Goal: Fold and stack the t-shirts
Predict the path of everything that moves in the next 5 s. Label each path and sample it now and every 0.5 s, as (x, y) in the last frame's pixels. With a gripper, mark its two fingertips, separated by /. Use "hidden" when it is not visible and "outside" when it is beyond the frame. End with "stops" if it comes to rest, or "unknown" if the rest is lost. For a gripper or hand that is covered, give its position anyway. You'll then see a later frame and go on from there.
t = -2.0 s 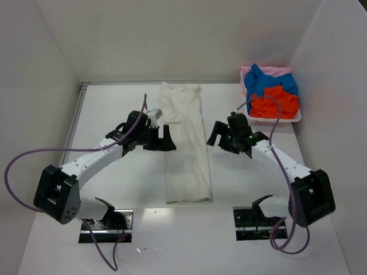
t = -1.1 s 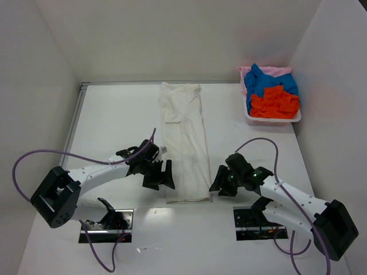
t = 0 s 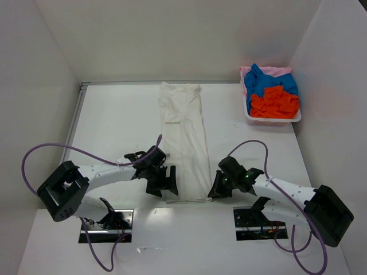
white t-shirt: (185, 144) (185, 144) (185, 144) (185, 144) (185, 144) (185, 143) (183, 134) (182, 127) (182, 123) (181, 121) (181, 120)
robot's left gripper: (162, 196)/(177, 194) (164, 199)/(176, 196) (156, 206)/(168, 200) (162, 199)/(169, 196) (167, 198)/(173, 195) (168, 196)/(168, 196) (168, 181)/(168, 181) (163, 154)/(163, 154) (162, 138)/(162, 138) (163, 134)/(163, 134) (163, 132)/(163, 132)
robot's right gripper: (209, 196)/(210, 197) (209, 196)/(209, 196) (208, 196)/(209, 196) (207, 193)/(207, 193) (207, 194)/(208, 194) (207, 194)/(207, 194) (201, 175)/(201, 175) (203, 146)/(203, 146) (201, 130)/(201, 130) (199, 127)/(199, 127) (199, 125)/(199, 125)

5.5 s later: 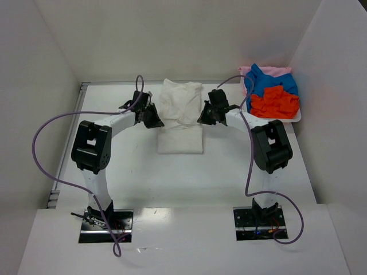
robot's left gripper: (163, 125)/(163, 125) (163, 126)/(163, 126) (161, 122)/(161, 122) (162, 117)/(162, 117) (162, 116)/(162, 116) (157, 117)/(164, 112) (156, 112)/(165, 108) (167, 114)/(167, 114) (167, 125)/(167, 125) (164, 119)/(164, 119) (165, 109)/(165, 109)
robot's right gripper: (199, 121)/(199, 121) (198, 123)/(198, 123) (197, 120)/(197, 120) (198, 117)/(198, 117) (198, 116)/(198, 116) (200, 115)/(204, 117) (202, 109)/(202, 109) (195, 105)/(195, 105) (188, 118)/(188, 118) (191, 122)/(191, 122) (192, 119)/(192, 119)

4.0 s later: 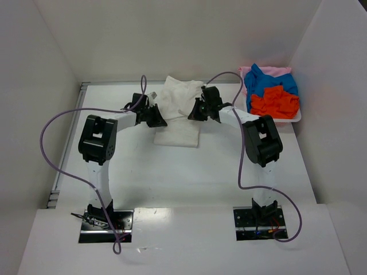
white t-shirt: (179, 113) (179, 112) (179, 111) (179, 111) (179, 111) (179, 111) (179, 111) (179, 111) (180, 112) (179, 116) (172, 125)
robot's left gripper: (167, 125)/(167, 125) (164, 119)/(164, 119) (165, 109)/(165, 109) (166, 94)/(169, 94) (156, 100)/(165, 97) (152, 128)/(163, 125) (150, 135)/(161, 132) (152, 139)/(159, 136) (156, 138)/(156, 138) (160, 142)/(160, 142) (159, 145)/(159, 145)
robot's right gripper: (188, 118)/(188, 118) (191, 122)/(191, 122) (192, 119)/(192, 119) (192, 115)/(192, 115) (200, 101)/(201, 101) (197, 108)/(210, 111) (185, 137)/(196, 139) (189, 138)/(192, 139) (190, 138)/(190, 138) (195, 145)/(195, 145) (199, 141)/(199, 141)

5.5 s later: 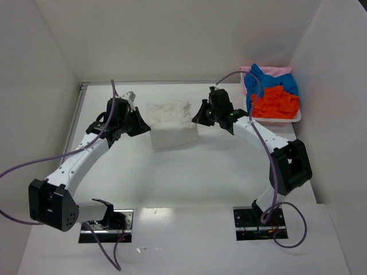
white t-shirt: (171, 125) (171, 119) (169, 113) (167, 111) (168, 118) (175, 129) (178, 131) (178, 124) stops
robot's left gripper: (150, 129)/(150, 129) (150, 116)/(150, 116) (149, 106)/(149, 106) (147, 111)/(147, 111) (148, 120)/(148, 120) (148, 119)/(148, 119) (151, 121)/(151, 121) (151, 114)/(151, 114) (150, 115)/(150, 115) (139, 115)/(150, 109) (159, 104)/(159, 104)
robot's right gripper: (194, 120)/(194, 120) (187, 103)/(187, 103) (183, 98)/(183, 98) (190, 102)/(190, 102) (193, 115)/(193, 115) (194, 107)/(194, 107) (190, 108)/(190, 108) (188, 102)/(188, 102) (184, 99)/(185, 99) (179, 91)/(192, 95) (191, 106)/(191, 106)

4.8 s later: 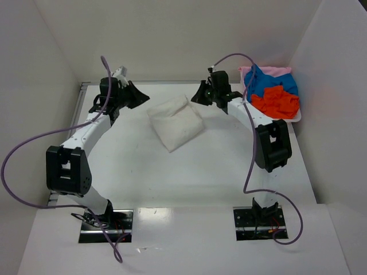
robot's left gripper: (150, 98)/(150, 98) (165, 123)/(165, 123) (166, 125)/(166, 125) (163, 120)/(163, 120) (170, 93)/(170, 93) (179, 107)/(179, 107) (176, 105)/(176, 105) (167, 102)/(170, 100) (155, 113)/(166, 109) (154, 137)/(165, 128) (160, 137)/(169, 126)
robot's right gripper: (192, 100)/(192, 100) (188, 112)/(188, 112) (181, 101)/(181, 101) (178, 90)/(178, 90) (188, 103)/(188, 103) (191, 120)/(191, 120) (193, 127)/(193, 127) (197, 115)/(197, 115) (195, 95)/(200, 96) (190, 112)/(190, 112) (189, 118)/(189, 118)

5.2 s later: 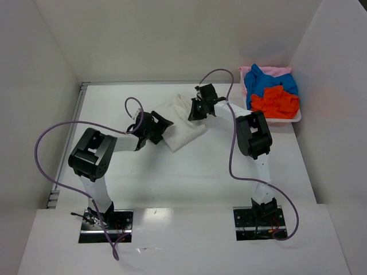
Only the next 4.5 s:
white t-shirt: (177, 122) (176, 121) (165, 117) (142, 113) (122, 113) (105, 113) (98, 111) (95, 110) stops
robot's left gripper: (165, 136)/(173, 124) (164, 133)/(167, 129) (160, 126)/(160, 126) (133, 120)/(133, 120) (110, 115)/(110, 115) (91, 120)/(91, 120) (82, 117)/(82, 117) (70, 114)/(83, 107) (93, 96)/(110, 89) (119, 122)/(134, 117)
robot's right gripper: (188, 119)/(188, 119) (187, 119)/(187, 119) (181, 112)/(193, 114) (192, 86)/(208, 88) (195, 104)/(211, 108) (197, 103)/(212, 106) (196, 104)/(212, 108) (196, 104)/(211, 108) (199, 106)/(214, 109) (202, 107)/(217, 111)

